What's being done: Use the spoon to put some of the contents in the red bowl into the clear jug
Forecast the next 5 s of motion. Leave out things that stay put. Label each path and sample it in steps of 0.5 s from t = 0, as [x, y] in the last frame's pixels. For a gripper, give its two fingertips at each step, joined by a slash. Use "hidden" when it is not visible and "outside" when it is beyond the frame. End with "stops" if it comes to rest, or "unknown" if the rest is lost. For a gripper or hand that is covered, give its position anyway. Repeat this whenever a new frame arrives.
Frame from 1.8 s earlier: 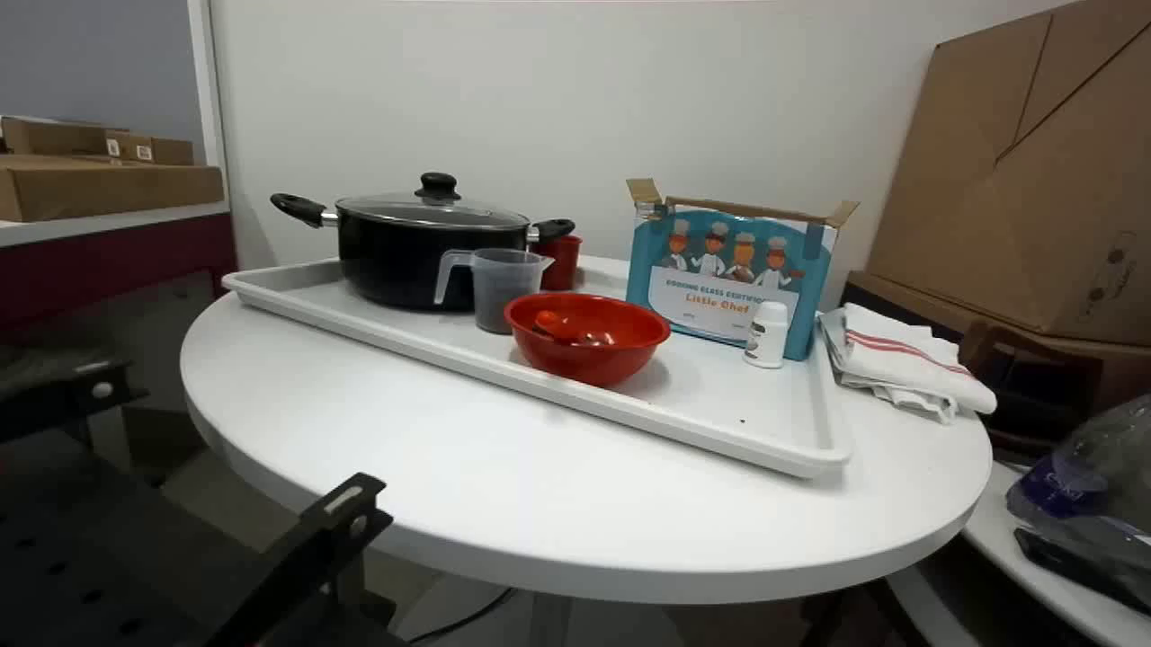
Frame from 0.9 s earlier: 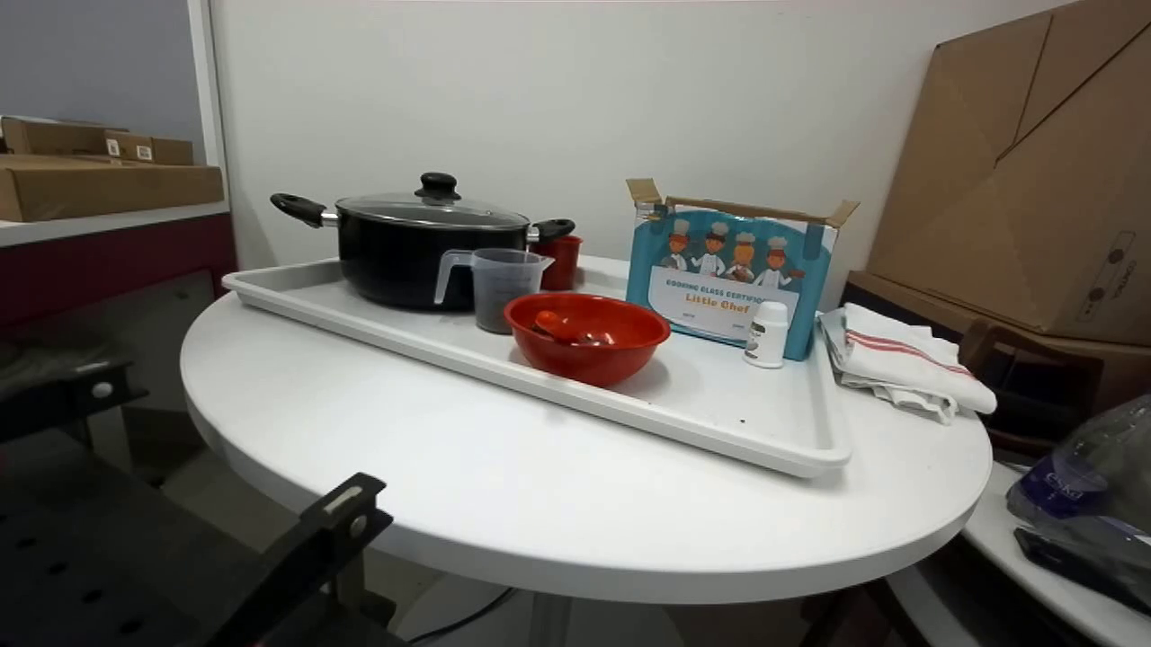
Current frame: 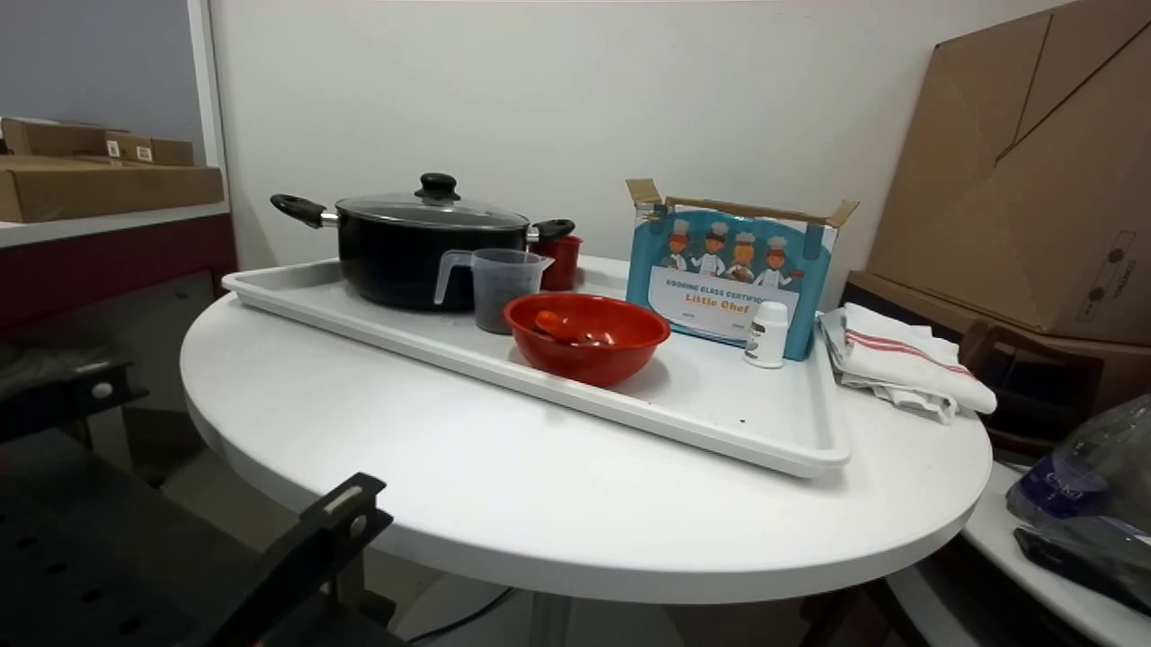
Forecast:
gripper: outside outside [447, 23]/outside [392, 34]/outside [401, 68]/[371, 36] [439, 58]/[378, 47] [558, 154]/[463, 156] [562, 275]/[474, 255] [553, 298]/[472, 264] [552, 287]/[467, 255] [588, 278]/[493, 251]

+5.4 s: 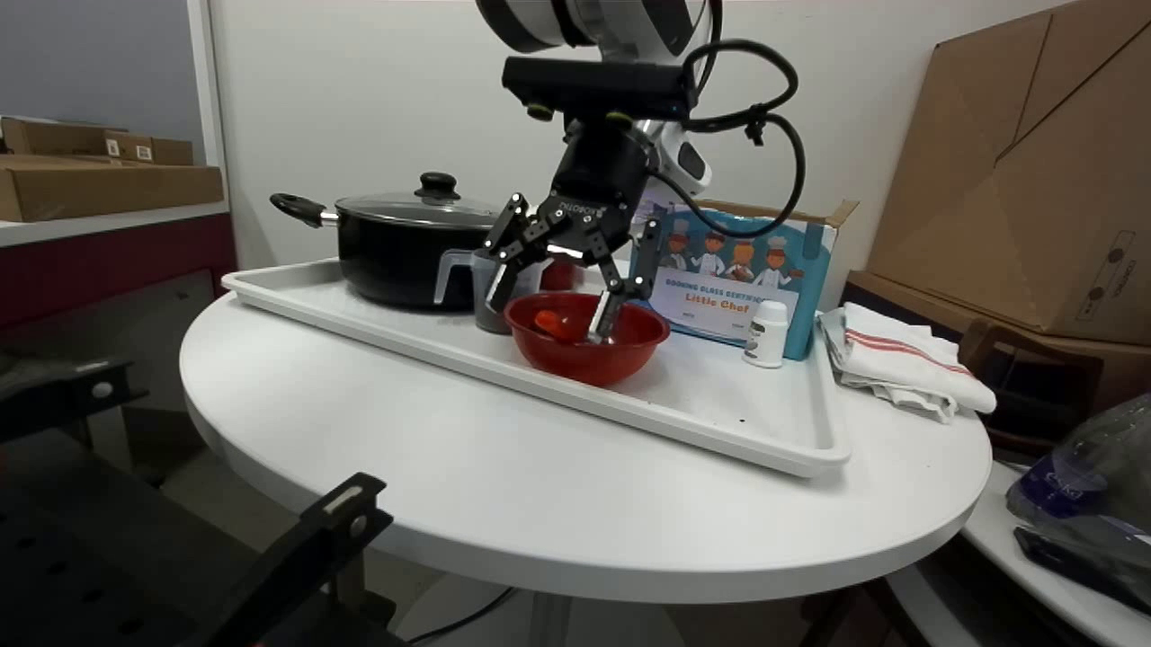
metal spoon with red handle: [568, 332] [575, 324] [564, 318] [563, 318] [561, 318] [551, 314] [540, 311] [522, 302] [490, 282] [464, 260] [466, 239]
red bowl: [586, 338] [596, 335] [595, 331] [593, 331] [593, 331] [591, 329] [588, 328] [579, 327] [558, 326] [541, 325] [540, 325]
clear plastic jug: [498, 289] [498, 289] [498, 289] [498, 289] [497, 289] [491, 289] [484, 289] [471, 290] [445, 290] [424, 291] [424, 291]
gripper: [585, 339]/[494, 311] [567, 374]/[514, 356] [543, 364]/[497, 348] [541, 342]/[462, 310] [565, 323]/[488, 293] [555, 323]/[523, 310] [525, 312]/[508, 305] [482, 292]/[465, 285] [448, 261]/[431, 251] [421, 222]/[409, 209] [421, 198]/[415, 183]

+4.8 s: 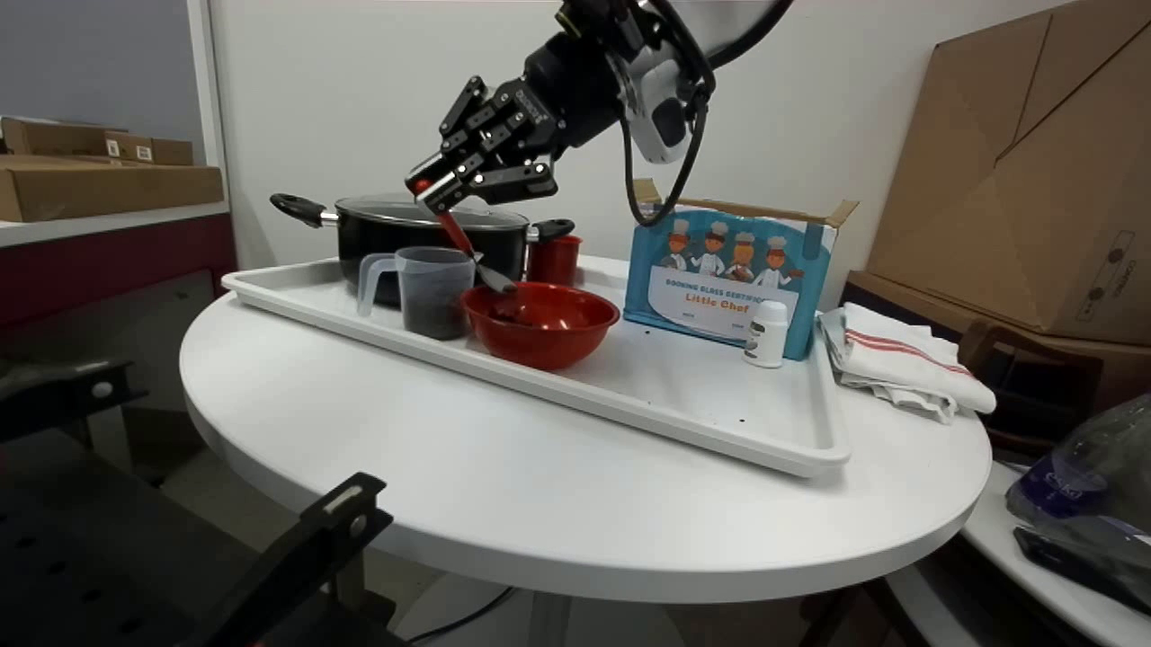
metal spoon with red handle: [464, 243] [467, 235] [464, 229] [460, 222] [459, 226] [452, 231] [456, 238] [465, 246] [468, 252] [474, 262] [474, 279]
gripper: [420, 207]/[412, 192] [421, 192]/[417, 177] [413, 179]/[412, 163] [416, 170]/[417, 154] [409, 172]/[413, 156] [400, 172]/[405, 156] [411, 179]/[416, 163] [415, 188]/[421, 172] [412, 197]/[419, 181] [431, 208]/[439, 192] [430, 224]/[439, 208]

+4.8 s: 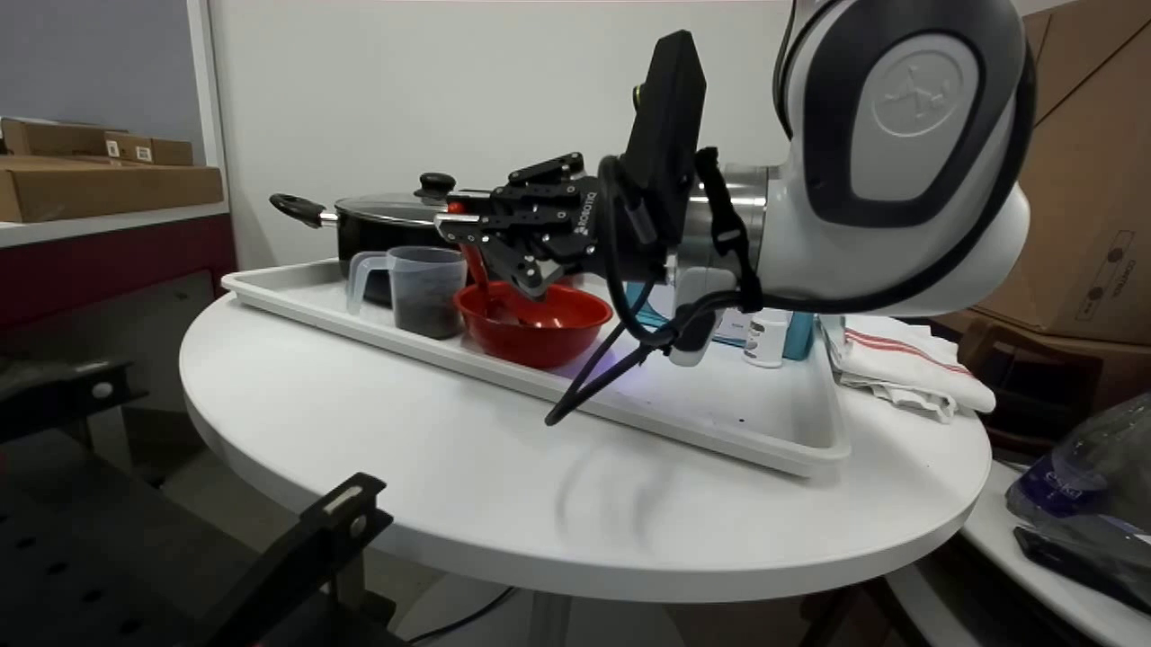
metal spoon with red handle: [482, 279] [461, 281] [439, 289] [484, 302] [530, 315] [549, 321] [529, 316] [522, 313] [522, 313] [522, 313] [513, 303]
red bowl: [534, 325] [529, 325] [513, 323] [530, 326] [548, 329] [567, 332] stops
gripper: [436, 223]/[445, 207] [408, 229]/[414, 212] [393, 235]/[390, 219] [453, 264]/[443, 250] [490, 293]/[477, 281] [512, 308]/[496, 299] [487, 291]/[470, 283] [482, 291]/[464, 285] [495, 308]/[478, 302] [491, 306]/[474, 300] [461, 297]/[445, 291]

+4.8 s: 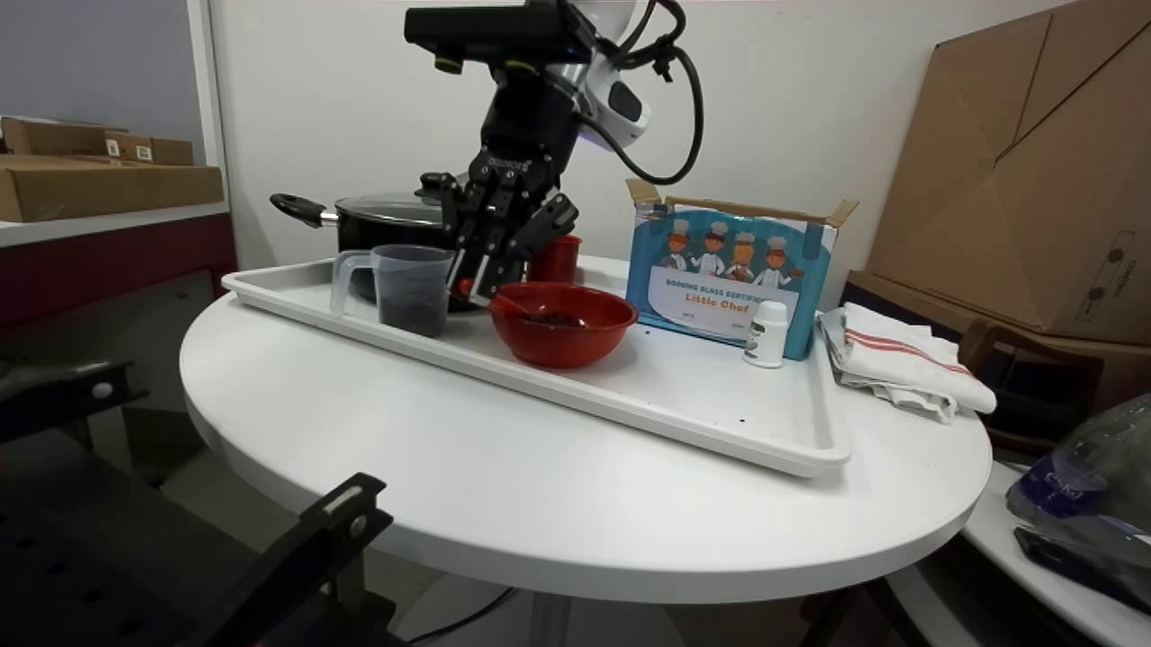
metal spoon with red handle: [522, 313] [501, 289] [480, 266] [459, 243] [437, 223] [411, 220] [389, 217] [372, 212] [347, 214] [332, 202] [342, 204]
gripper: [475, 301]/[458, 295] [443, 288]/[426, 282] [424, 261]/[407, 256] [412, 232]/[395, 228] [388, 212]/[371, 208] [357, 208]/[340, 203] [322, 201]/[305, 196] [308, 196]/[292, 190] [277, 190]/[262, 183] [253, 167]/[240, 159] [280, 160]/[269, 152]

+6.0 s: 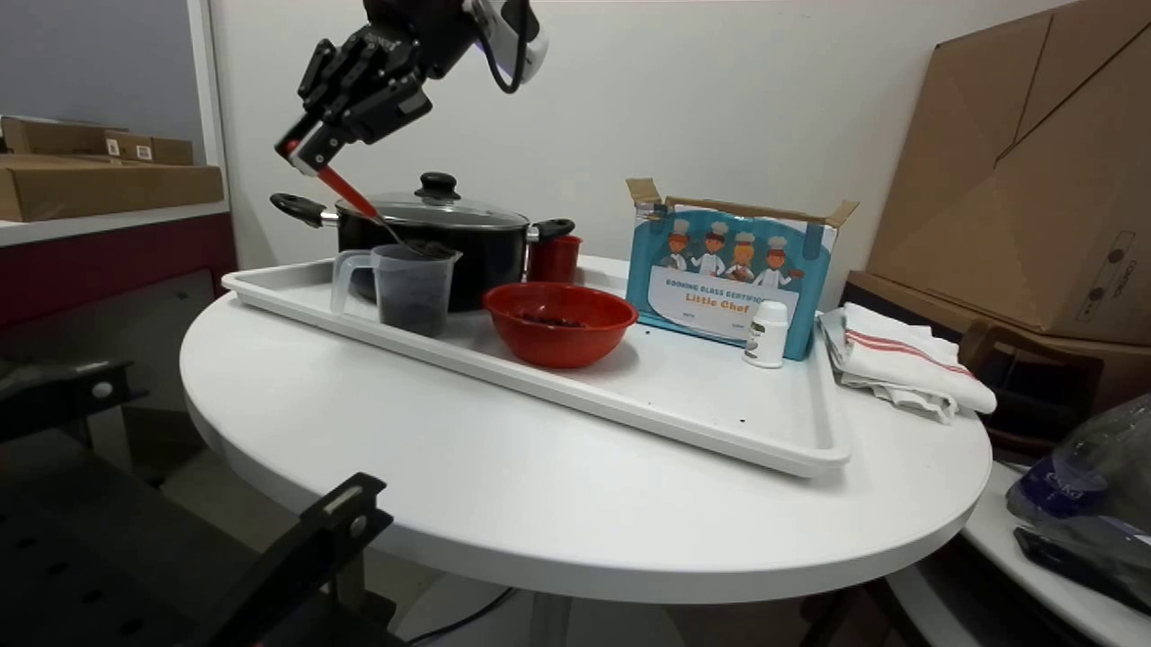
metal spoon with red handle: [367, 208] [349, 207] [342, 193] [344, 180] [343, 172] [351, 168] [404, 163] [458, 177] [479, 209] [485, 248] [489, 277]
gripper: [300, 165]/[289, 157] [282, 165]/[270, 156] [267, 134]/[258, 125] [279, 119]/[271, 110] [276, 105]/[271, 97] [279, 89]/[276, 80] [340, 106]/[334, 97] [401, 122]/[392, 114] [434, 178]/[427, 170] [422, 219]/[416, 210] [433, 243]/[426, 234]

